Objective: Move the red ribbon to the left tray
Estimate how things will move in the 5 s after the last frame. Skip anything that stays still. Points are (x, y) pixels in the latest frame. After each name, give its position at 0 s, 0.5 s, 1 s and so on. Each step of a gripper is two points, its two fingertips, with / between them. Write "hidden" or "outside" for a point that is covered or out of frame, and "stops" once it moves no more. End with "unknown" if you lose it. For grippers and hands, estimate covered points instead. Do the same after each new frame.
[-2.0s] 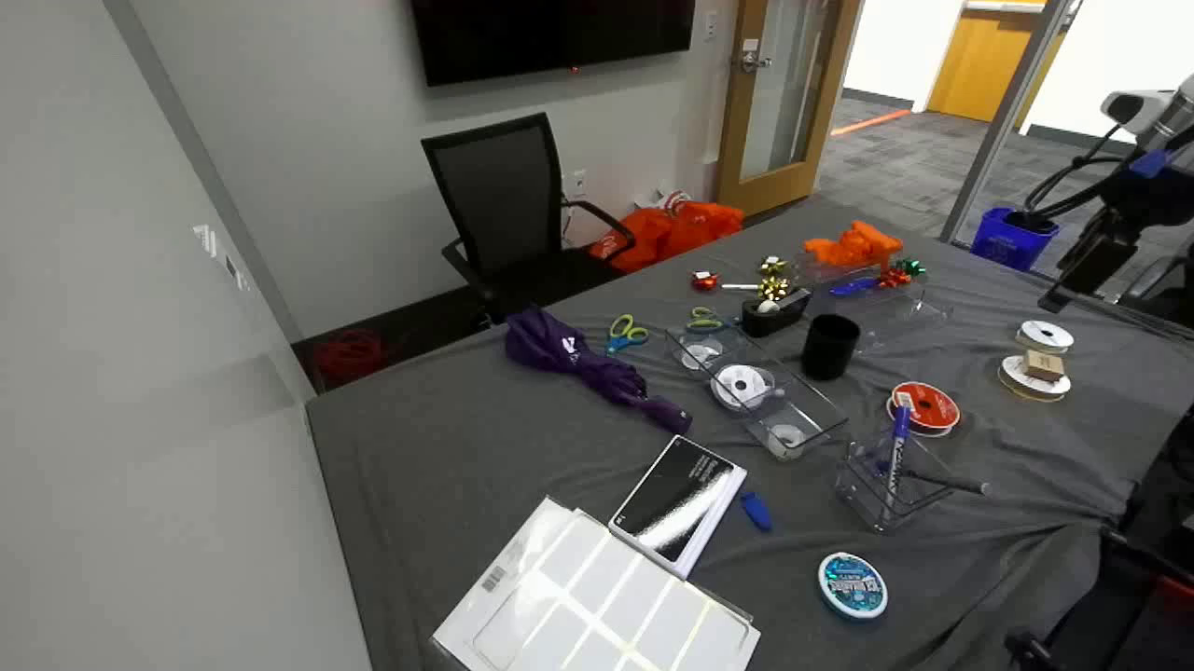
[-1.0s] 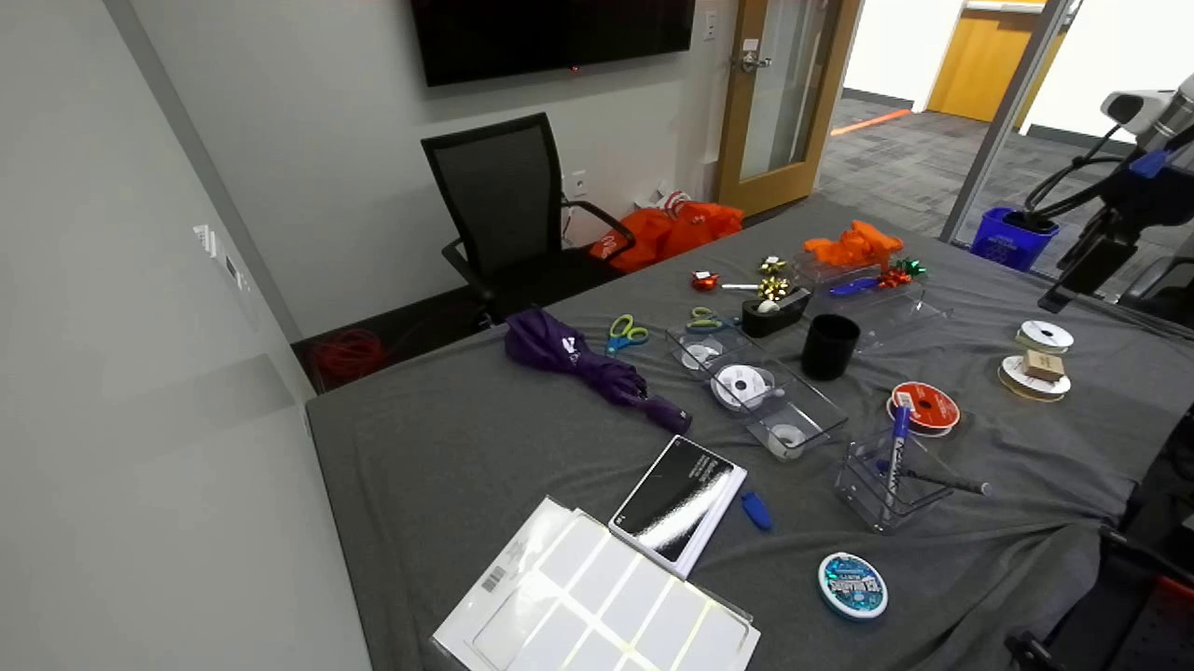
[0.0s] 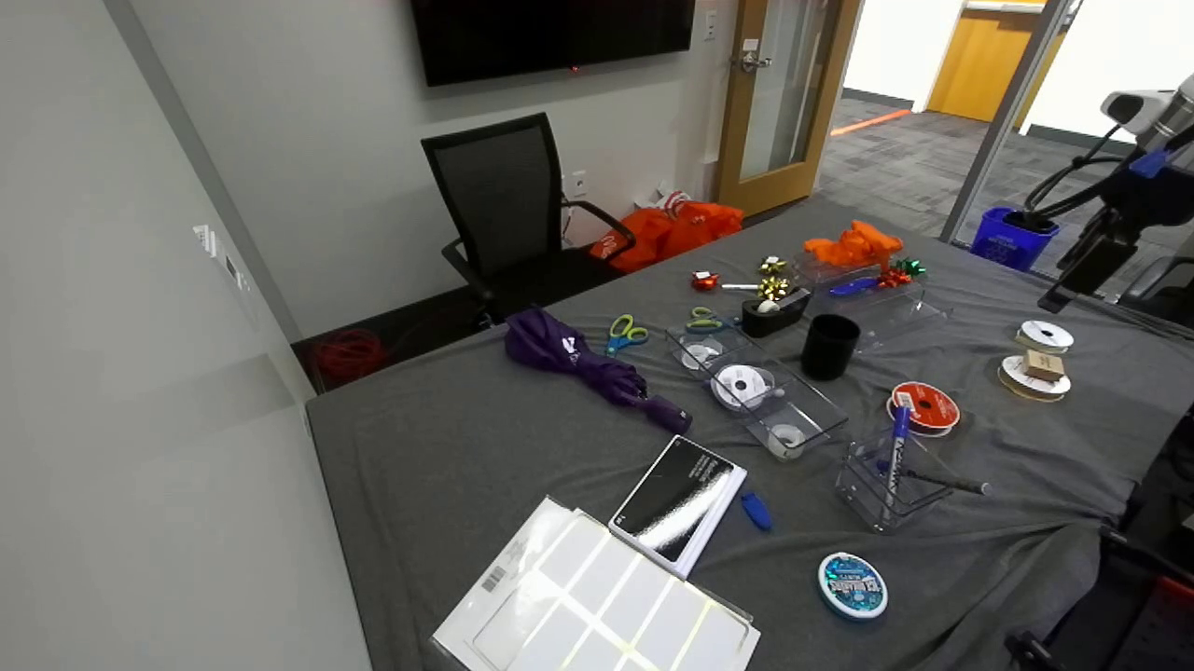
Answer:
gripper: (1065, 270)/(1051, 306) (1066, 269)/(1051, 305) (1075, 240)/(1060, 266) (1010, 239)/(989, 253) (975, 237)/(952, 250) (979, 237)/(956, 250) (978, 237)/(952, 244) (955, 250)/(928, 255) (954, 247)/(927, 252) (967, 231)/(944, 232) (934, 247)/(911, 241)

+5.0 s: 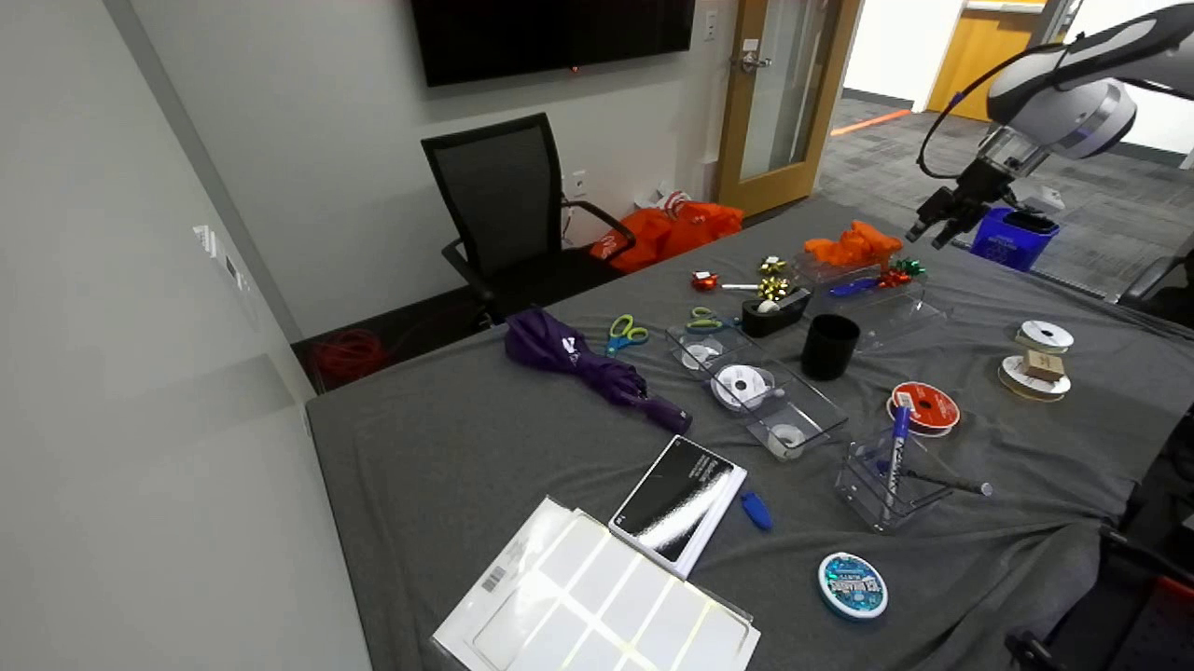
gripper: (934, 247)/(911, 241) (922, 241)/(894, 235) (937, 245)/(906, 241) (931, 244)/(904, 242) (930, 243)/(903, 241) (917, 265)/(892, 264) (910, 272)/(884, 271) (899, 281)/(884, 281) (891, 283)/(890, 283) (899, 272)/(898, 272) (918, 263)/(917, 263)

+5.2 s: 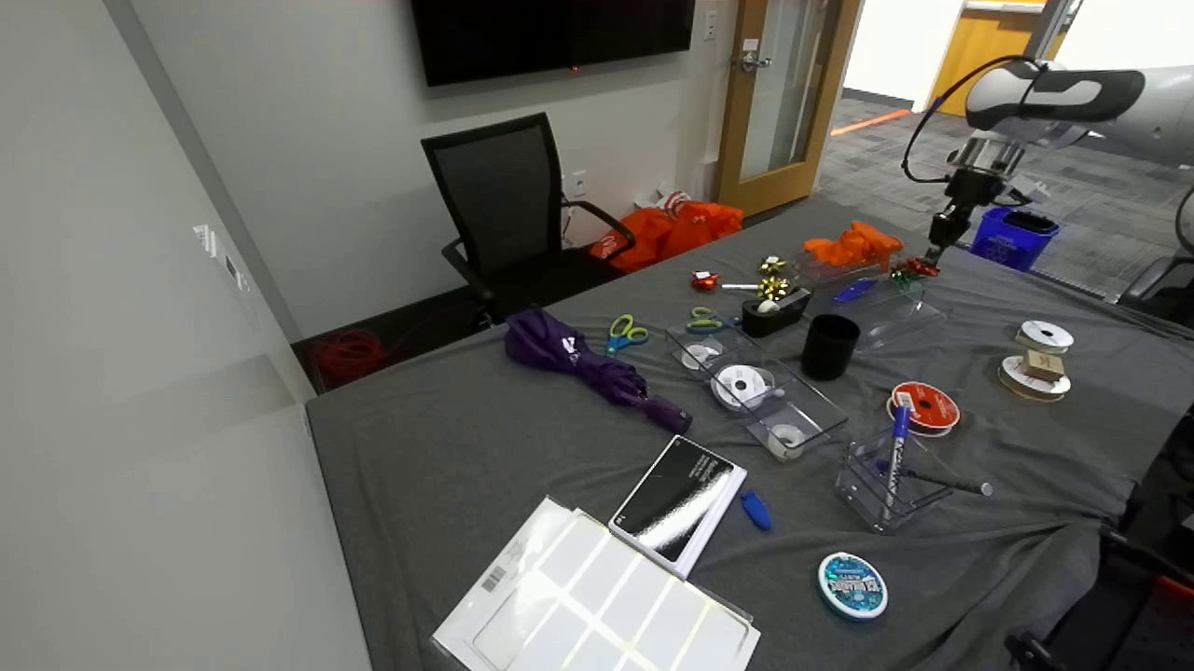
red ribbon bow: (922, 268) (924, 270) (915, 266) (890, 262) (864, 271) (857, 278) (850, 282) (831, 298) (824, 343) (824, 371) (822, 392)
gripper: (928, 265)/(928, 265) (932, 267)/(932, 267) (924, 265)/(924, 265) (895, 252)/(895, 252) (866, 269)/(866, 269) (862, 275)/(862, 275) (857, 277)/(857, 277) (833, 289)/(833, 289) (820, 335)/(820, 335) (835, 368)/(836, 369) (823, 383)/(823, 384)

